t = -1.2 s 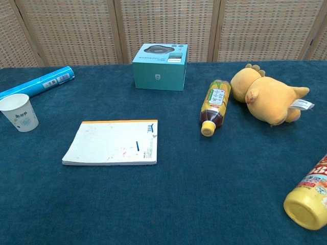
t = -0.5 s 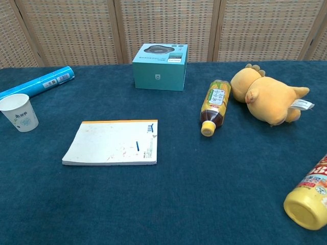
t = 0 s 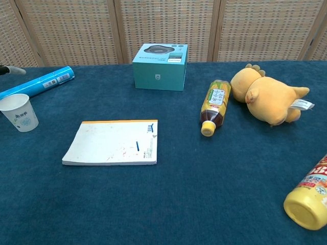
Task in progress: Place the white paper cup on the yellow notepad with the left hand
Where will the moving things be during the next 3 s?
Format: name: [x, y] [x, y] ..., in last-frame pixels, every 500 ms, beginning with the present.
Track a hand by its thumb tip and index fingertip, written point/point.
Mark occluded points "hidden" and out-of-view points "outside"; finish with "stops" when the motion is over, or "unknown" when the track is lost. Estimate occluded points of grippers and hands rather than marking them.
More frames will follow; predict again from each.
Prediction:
white paper cup: [19, 113] [16, 115] [18, 97] [63, 107] [103, 120] [112, 122] [110, 122]
left robot hand: [0, 115]/[25, 72] [10, 122]/[24, 104] [15, 104]/[19, 85] [61, 113]/[68, 92] [102, 127]/[116, 102] [102, 128]/[132, 88] [78, 97]/[110, 47]

